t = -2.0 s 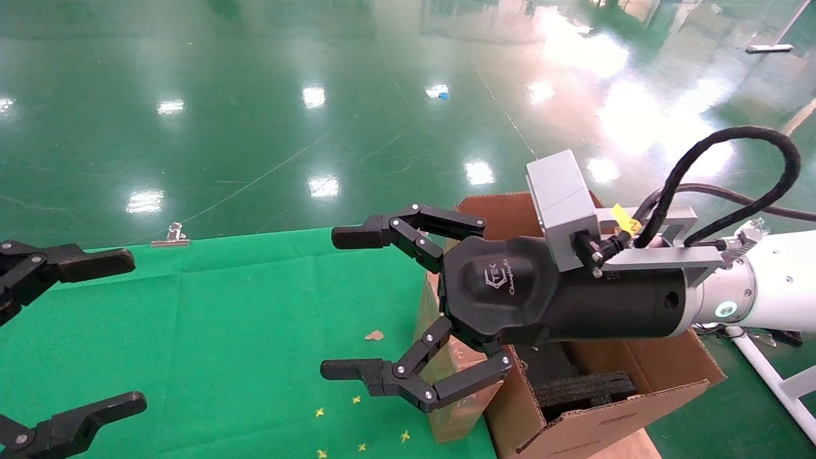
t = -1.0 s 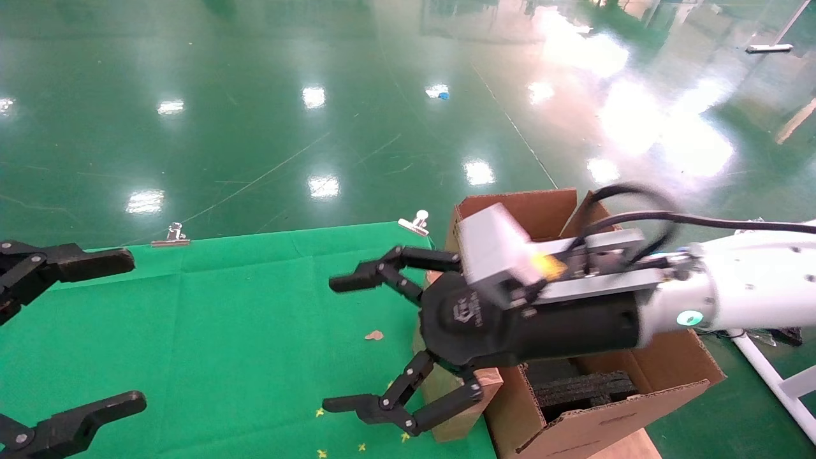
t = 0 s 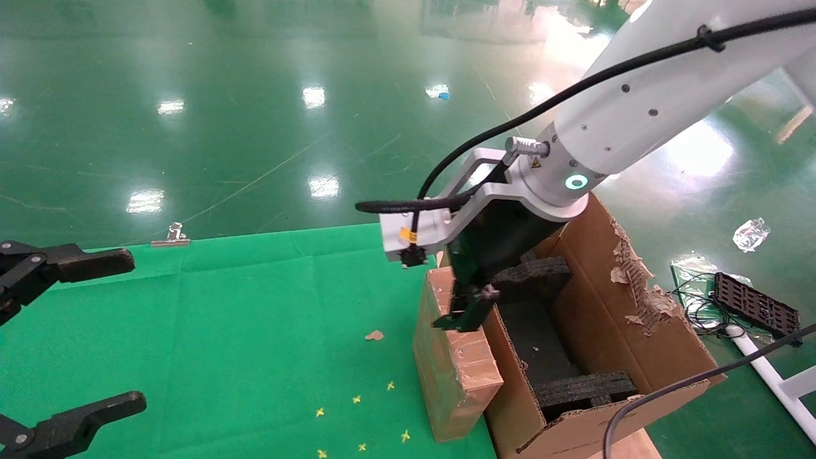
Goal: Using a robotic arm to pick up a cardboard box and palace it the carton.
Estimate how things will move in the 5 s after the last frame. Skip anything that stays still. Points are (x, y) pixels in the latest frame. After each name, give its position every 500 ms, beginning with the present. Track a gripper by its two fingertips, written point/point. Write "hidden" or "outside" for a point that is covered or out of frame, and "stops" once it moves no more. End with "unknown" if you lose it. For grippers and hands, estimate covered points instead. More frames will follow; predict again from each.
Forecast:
small taped cardboard box: (455, 353) (455, 353) (455, 353) (455, 353) (455, 353) (457, 353) (462, 351) (437, 161) (548, 127) (609, 270) (620, 296)
robot's left gripper: (71, 390)/(69, 264) (71, 390)/(69, 264) (71, 390)/(69, 264) (71, 390)/(69, 264) (71, 390)/(69, 264) (72, 389)/(69, 264) (82, 376)/(79, 271) (98, 346)/(95, 290) (103, 322)/(102, 309) (103, 319)/(103, 312) (102, 333)/(100, 300)
robot's right gripper: (445, 318)/(432, 259) (476, 332)/(460, 274) (476, 332)/(474, 275) (451, 345)/(481, 306) (442, 349)/(476, 316) (451, 353)/(482, 322) (462, 347)/(482, 325) (448, 206)/(456, 197) (565, 135)/(573, 131) (616, 241)/(625, 238) (627, 281)/(637, 279)

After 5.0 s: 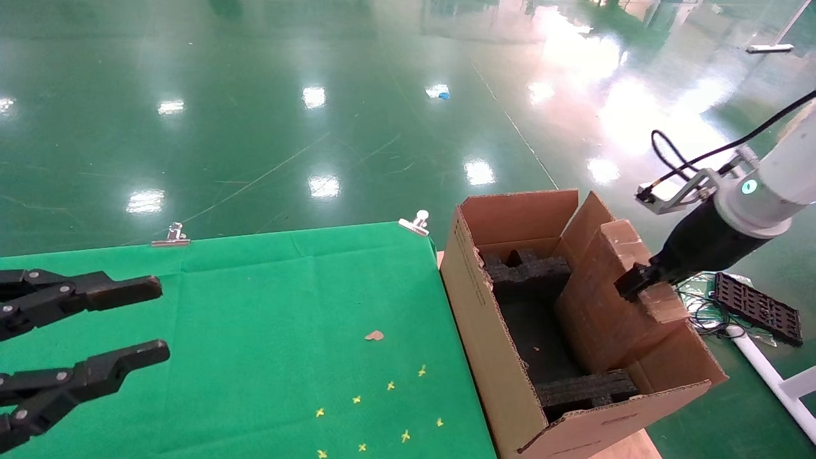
small taped cardboard box: (620, 296) (603, 312) (600, 315) (597, 318) (569, 337) stops
robot's left gripper: (102, 333)/(100, 300) (90, 362)/(87, 279) (75, 385)/(72, 266) stops
robot's right gripper: (627, 281)/(637, 279) (610, 305)/(619, 303) (596, 311)/(605, 309) (603, 311)/(613, 308) (597, 305)/(617, 299) (568, 225)/(600, 211) (555, 118)/(593, 95) (474, 147)/(505, 122) (396, 189)/(422, 156) (348, 234)/(369, 181) (331, 314)/(341, 222)

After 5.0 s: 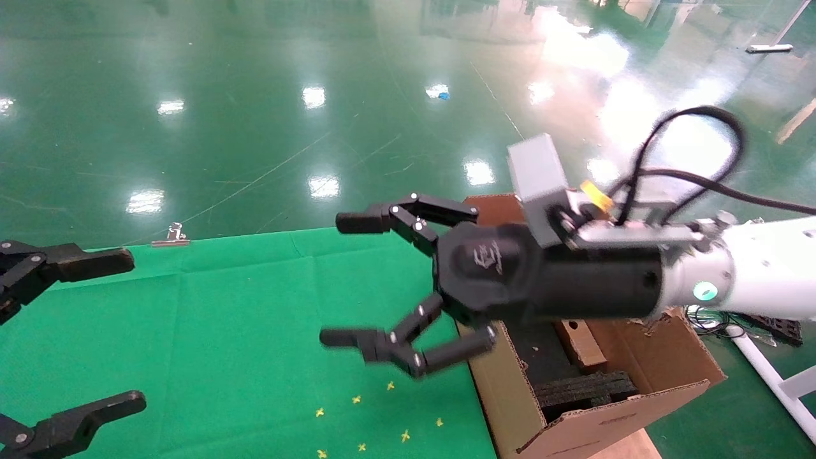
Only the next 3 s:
robot's right gripper: (331, 314)/(341, 222) (333, 365)/(337, 250) (333, 353)/(338, 244) stops

